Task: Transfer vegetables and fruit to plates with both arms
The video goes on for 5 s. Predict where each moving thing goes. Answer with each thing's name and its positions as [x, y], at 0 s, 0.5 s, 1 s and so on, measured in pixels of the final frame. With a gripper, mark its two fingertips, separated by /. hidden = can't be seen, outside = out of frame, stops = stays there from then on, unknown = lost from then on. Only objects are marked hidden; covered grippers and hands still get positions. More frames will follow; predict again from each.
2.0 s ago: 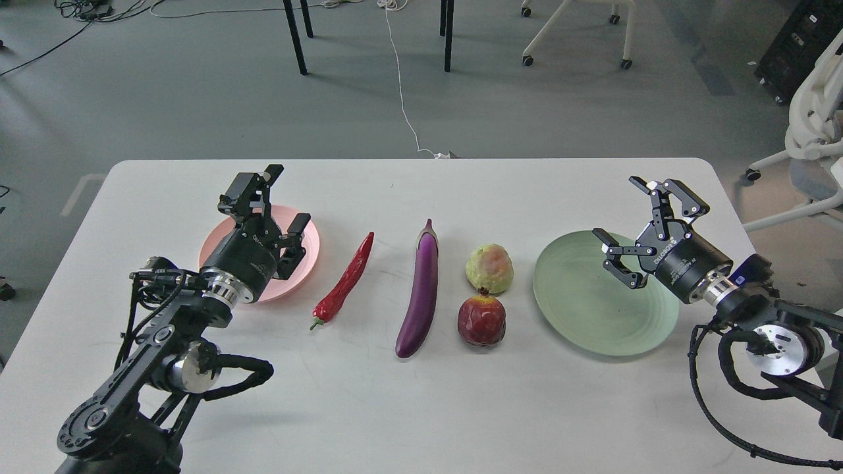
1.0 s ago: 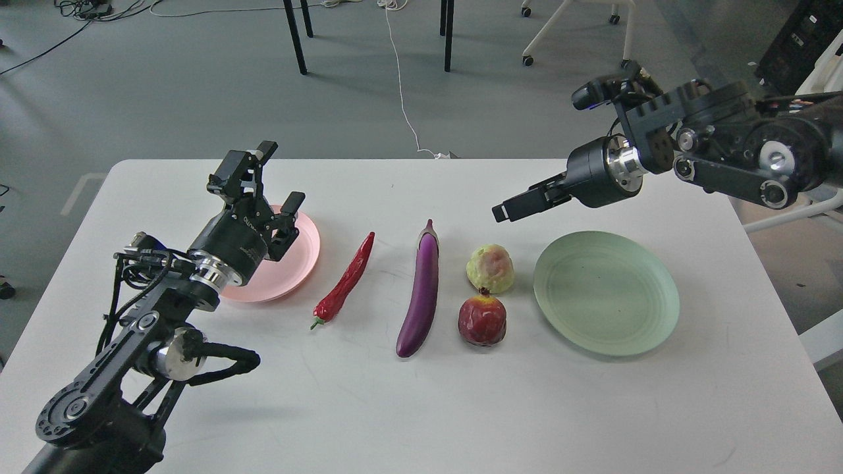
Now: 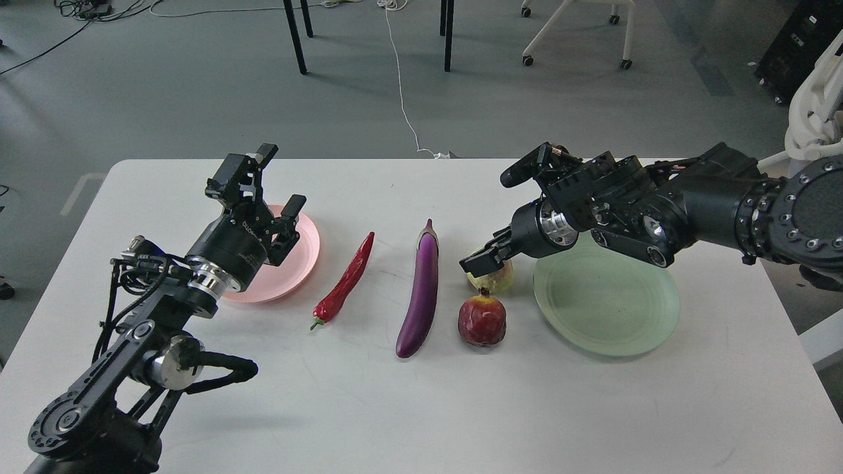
yellow-green peach: [490, 269] [490, 269] [586, 231] [612, 258] stops
red pomegranate: [482, 320] [482, 320] [482, 320] [482, 320] [482, 320] [482, 320] [484, 319] [542, 293] [605, 288] [622, 301] [623, 302]
robot's left gripper: [277, 149]/[306, 196] [277, 148]/[306, 195] [279, 146]/[309, 193] [282, 145]/[311, 192] [282, 143]/[312, 191] [281, 145]/[311, 192] [281, 145]/[310, 193] [282, 145]/[311, 193] [298, 150]/[325, 198] [293, 147]/[318, 195] [404, 194]/[379, 215]
robot's right gripper: [466, 268]/[497, 243] [483, 267]/[496, 256] [573, 226]/[588, 213] [598, 261]/[632, 236] [552, 243]/[585, 214] [469, 305]/[498, 273] [470, 323]/[483, 307] [505, 268]/[519, 253] [604, 302]/[630, 271] [571, 254]/[606, 232] [618, 117]/[592, 171]

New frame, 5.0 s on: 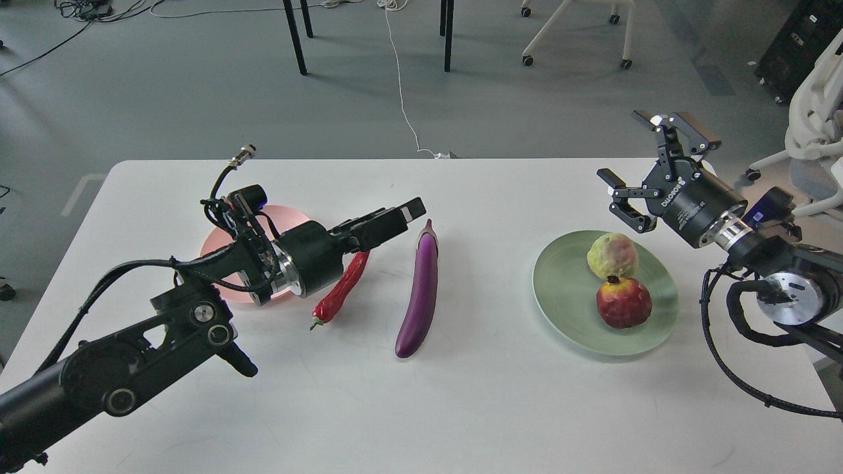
purple eggplant: [421, 291] [421, 291] [421, 291] [418, 293] [394, 243] [278, 241] [262, 267] stops
red chili pepper: [345, 282] [345, 282] [345, 282] [345, 282] [345, 282] [345, 282] [345, 282] [345, 282] [345, 282] [349, 277] [279, 232]
robot's left gripper: [419, 207]/[389, 220] [430, 258]/[389, 235] [448, 285]/[408, 262] [431, 289]/[423, 285] [430, 245]/[423, 244] [284, 242]/[261, 238] [289, 236]/[243, 228] [393, 267]/[353, 246] [369, 283]/[343, 268] [355, 282]/[352, 279] [304, 228]/[299, 226]
robot's right gripper: [634, 114]/[601, 168] [697, 149]/[650, 195] [704, 150]/[657, 196] [704, 154]/[656, 199] [702, 154]/[655, 200] [697, 155]/[651, 201] stops

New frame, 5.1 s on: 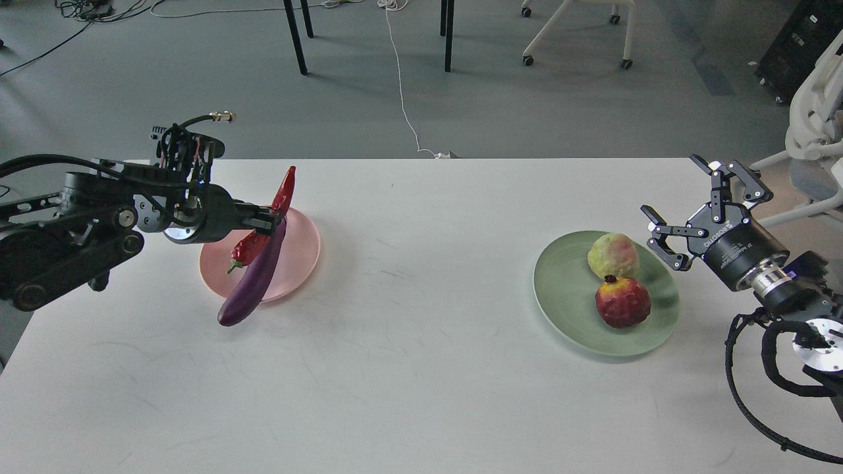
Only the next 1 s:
red chili pepper: [266, 224] [219, 253] [238, 248]
robot's left gripper: [282, 224]/[273, 222] [249, 237]/[200, 232] [313, 113]/[295, 155]
robot's right gripper: [693, 158]/[646, 204] [693, 158]/[646, 204] [689, 134]/[641, 181]

